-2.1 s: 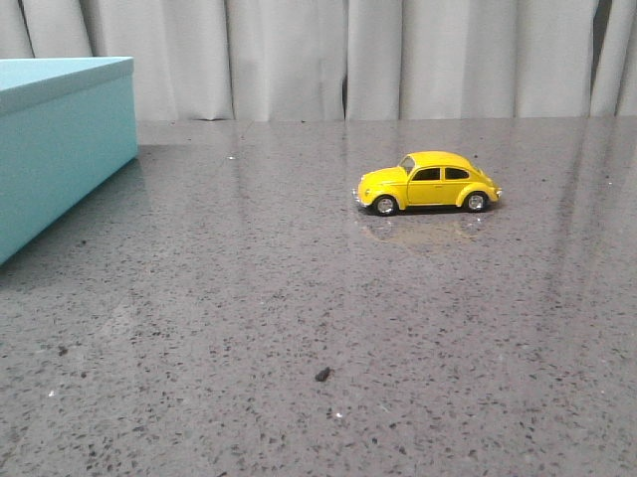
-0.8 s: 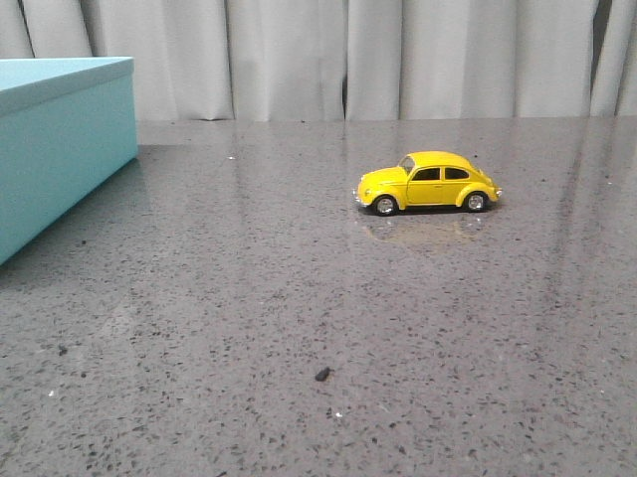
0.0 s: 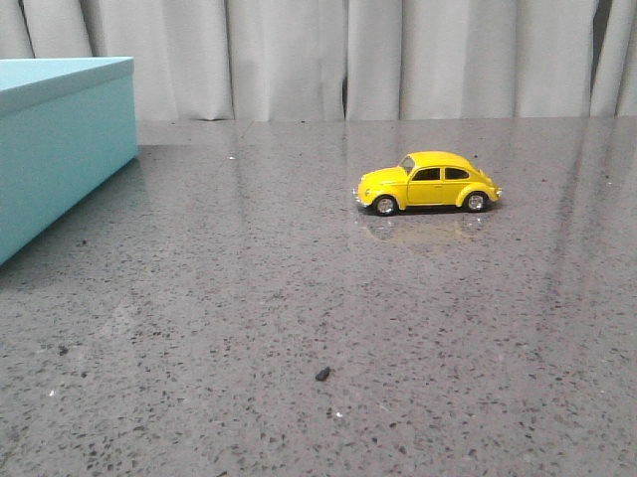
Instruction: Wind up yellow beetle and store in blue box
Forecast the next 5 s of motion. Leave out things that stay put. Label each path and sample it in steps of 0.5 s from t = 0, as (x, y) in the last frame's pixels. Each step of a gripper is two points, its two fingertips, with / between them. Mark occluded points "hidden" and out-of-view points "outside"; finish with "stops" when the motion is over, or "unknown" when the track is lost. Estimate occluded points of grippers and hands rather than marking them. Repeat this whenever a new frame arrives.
right black gripper: outside outside outside outside outside outside outside outside (530, 8)/(545, 11) (488, 56)/(504, 60) (418, 137)/(434, 141)

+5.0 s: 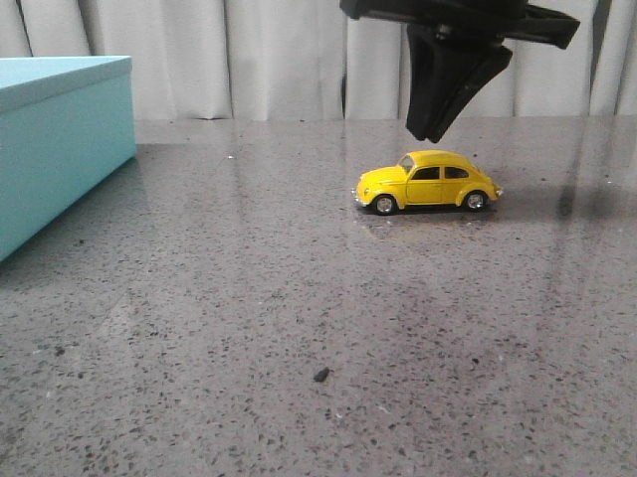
yellow toy beetle car: (428, 184) (428, 184) (429, 184) (437, 184) (440, 184) (444, 183) (447, 182) (451, 181) (227, 191) (155, 194) (140, 195)
right black gripper: (418, 137)/(434, 141) (416, 145)/(429, 149) (414, 151)/(425, 156) (413, 152)/(424, 156) (416, 152)/(427, 156) outside outside outside outside outside outside

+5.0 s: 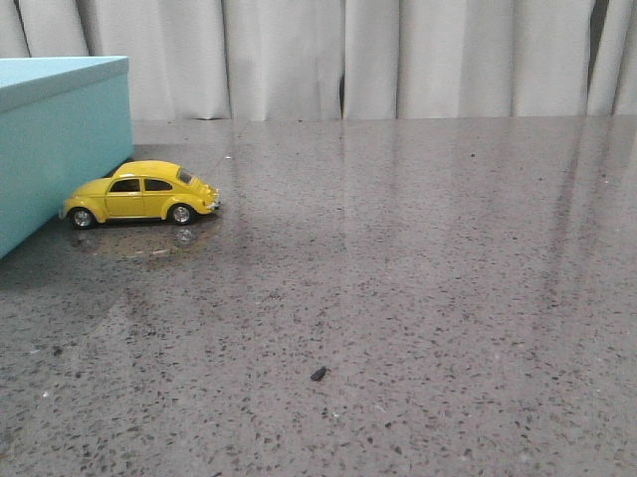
yellow toy beetle car: (140, 195) (140, 195) (140, 195) (147, 157) (154, 120) hidden hidden hidden hidden hidden hidden
left black gripper: outside (152, 155)/(127, 143) (159, 197)/(145, 180) (170, 159)/(156, 145) (181, 122)/(167, 110) outside outside (6, 115)/(0, 111) (4, 153)/(0, 147) (39, 19)/(28, 12) outside

